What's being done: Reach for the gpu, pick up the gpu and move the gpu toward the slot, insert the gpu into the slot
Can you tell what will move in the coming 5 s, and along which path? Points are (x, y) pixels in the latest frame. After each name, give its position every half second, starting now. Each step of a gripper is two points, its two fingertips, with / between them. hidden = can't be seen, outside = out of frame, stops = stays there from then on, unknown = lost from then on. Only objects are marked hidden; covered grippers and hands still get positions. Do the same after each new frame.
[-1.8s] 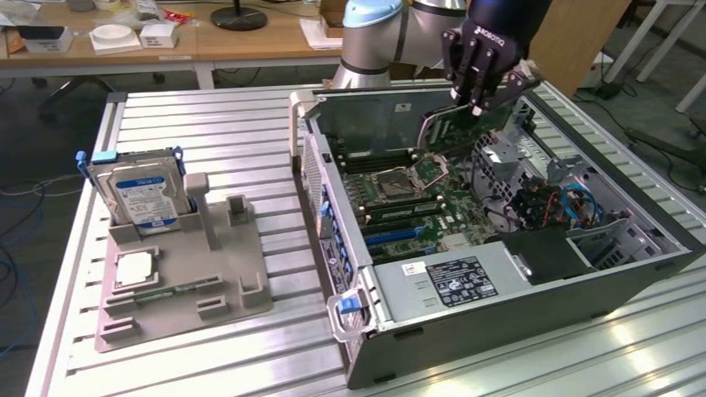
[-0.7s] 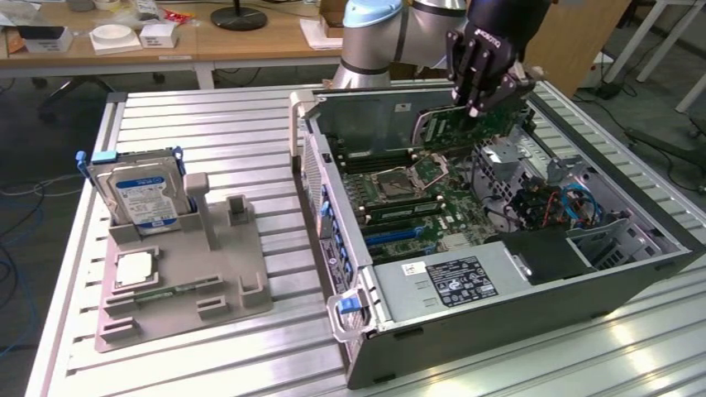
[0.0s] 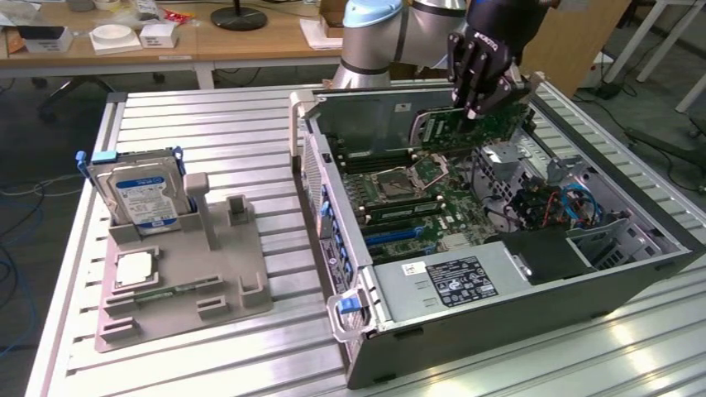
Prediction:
green graphics card: (469, 126) (467, 129) (466, 131) (466, 132) (462, 134) (458, 136) (455, 137) (450, 138) (445, 140) (441, 142) (437, 143)
gripper: (462, 133)/(456, 125) (459, 135)/(454, 127) (459, 137)/(453, 129) (458, 138)/(452, 130) (455, 140)/(449, 132) (449, 142)/(443, 134) (447, 144)/(442, 136) (444, 147)/(439, 138) (437, 149)/(431, 141) (434, 151)/(429, 143) (429, 153)/(423, 145)

